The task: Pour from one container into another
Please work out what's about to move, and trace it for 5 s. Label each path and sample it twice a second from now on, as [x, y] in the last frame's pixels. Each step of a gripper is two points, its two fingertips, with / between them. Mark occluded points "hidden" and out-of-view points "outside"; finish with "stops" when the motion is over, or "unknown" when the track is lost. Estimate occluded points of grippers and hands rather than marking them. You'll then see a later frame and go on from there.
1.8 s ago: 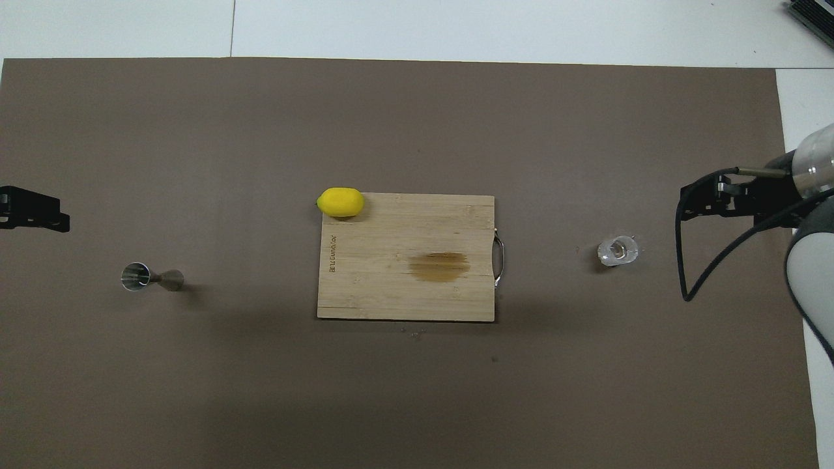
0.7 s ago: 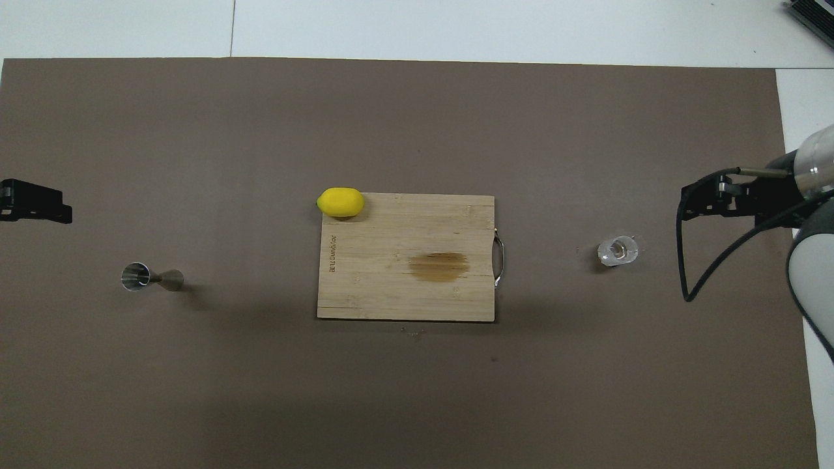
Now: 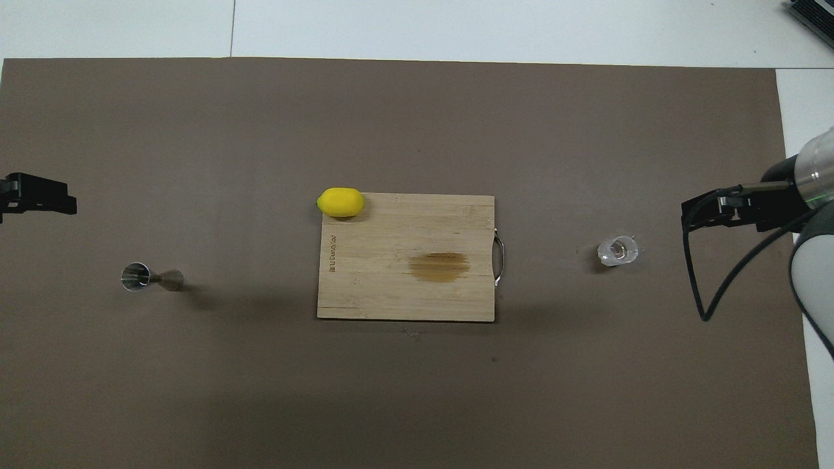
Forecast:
robot's left gripper: [67, 205]/outside [71, 209]/[2, 221] [103, 226]/[38, 236] [89, 245]/[30, 251] [56, 254]/[19, 250] [50, 264]/[41, 249] [62, 278]/[68, 252] [78, 295]/[92, 252] [105, 307]/[112, 257] [126, 298]/[133, 247] [128, 298]/[134, 248]

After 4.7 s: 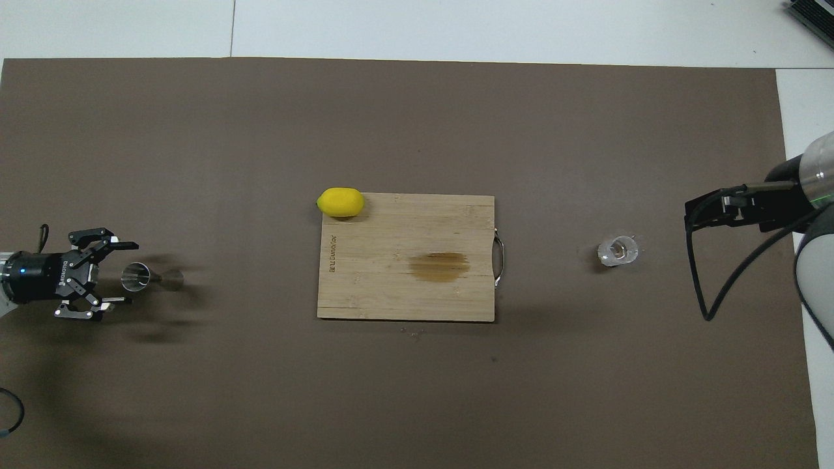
metal jigger: [151, 278] [151, 278] [151, 278] [152, 273] [175, 257] [234, 240] [284, 237] [339, 240] [412, 245] [441, 256] [439, 258]
robot's left gripper: [127, 297]/[134, 247] [132, 296]/[139, 249] [140, 289]/[144, 254] [142, 283]/[145, 256] [168, 265]/[171, 237] [232, 250]/[237, 221] [280, 244]/[284, 215] [342, 249]/[341, 219] [426, 251]/[419, 224] [452, 269]/[444, 242] [447, 274]/[437, 240]
robot's right gripper: [761, 223]/[691, 223] [761, 223]/[691, 223] [761, 223]/[691, 223] [761, 223]/[691, 223] [761, 223]/[691, 223] [761, 223]/[691, 223] [761, 223]/[691, 223] [763, 225]/[693, 220] [758, 239]/[698, 201] [722, 242]/[690, 191] [680, 255]/[667, 207]

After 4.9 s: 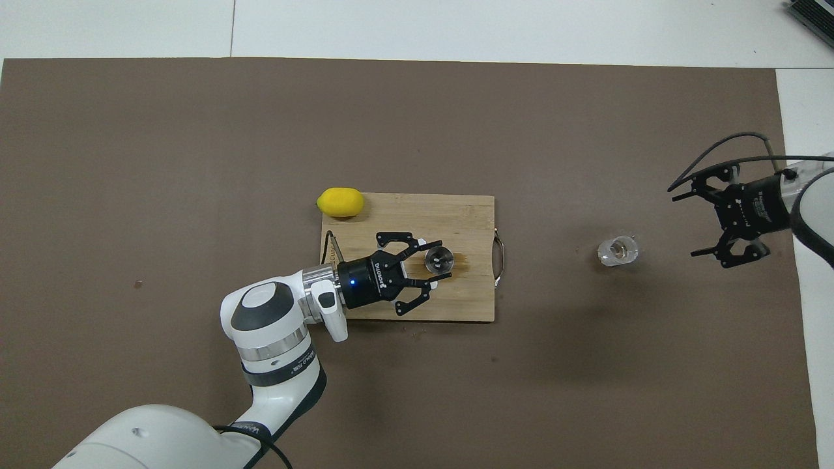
small clear glass: [618, 250] [618, 250] [618, 250] [618, 250] [618, 250] [598, 244] [554, 235] [503, 222] [473, 220] [461, 236] [458, 243]
robot's left gripper: [449, 271]/[440, 241] [438, 289]/[424, 240] [384, 302]/[373, 251] [280, 308]/[282, 256] [167, 313]/[179, 261] [79, 296]/[96, 244] [25, 269]/[27, 217] [14, 252]/outside [4, 237]/outside [31, 228]/outside [61, 229]/[2, 228]
robot's right gripper: [694, 250]/[677, 200] [656, 261]/[649, 215] [636, 271]/[633, 226] [621, 274]/[621, 230] [612, 272]/[613, 236] [602, 257]/[603, 232] [547, 251]/[548, 225] [500, 237]/[504, 211] [475, 235]/[478, 208] [469, 250]/[468, 222] [474, 253]/[470, 225]

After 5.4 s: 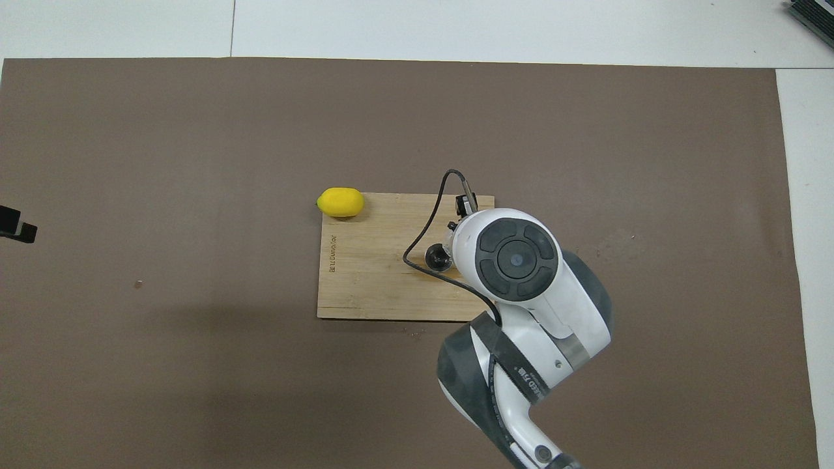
small clear glass: [456, 248] hidden hidden hidden [461, 244] [479, 234] [536, 226] [585, 234] [606, 242] stops
robot's left gripper: [26, 234]/outside [47, 227]/outside [50, 221]/outside [48, 221]/outside stops
robot's right gripper: [474, 251]/[467, 224] [470, 252]/[461, 225] [476, 251]/[464, 225] [476, 254]/[465, 228] [475, 253]/[471, 224] [482, 247]/[483, 219] [530, 243]/[532, 217] [581, 248]/[581, 223] [601, 255]/[599, 231] [600, 256]/[599, 229] [606, 264]/[603, 221]

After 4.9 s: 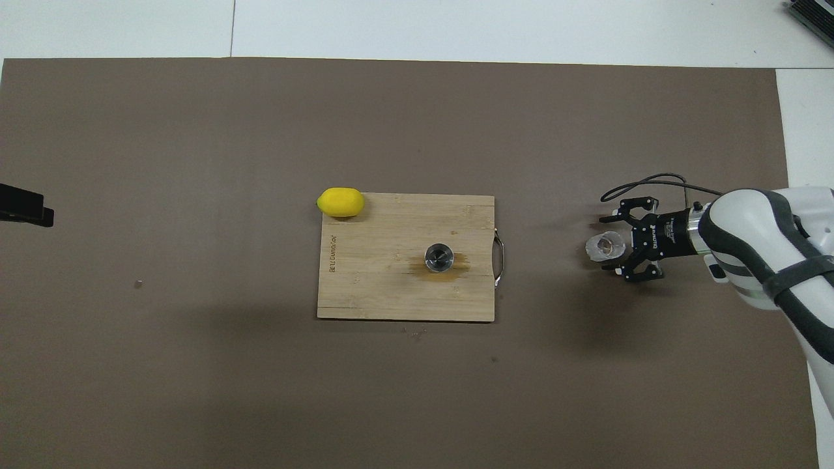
robot's left gripper: [43, 217]/outside [43, 217]/outside [43, 217]/outside [43, 217]/outside [43, 217]/outside [43, 217]/outside [43, 217]/outside [49, 215]/outside [74, 208]/[1, 215] stops
robot's right gripper: [605, 265]/[603, 221] [625, 271]/[618, 226] [660, 268]/[631, 230] [653, 256]/[605, 234] [707, 215]/[647, 197] [752, 196]/[685, 177] [754, 211]/[685, 201] [752, 216]/[683, 207] [750, 219]/[681, 211] stops

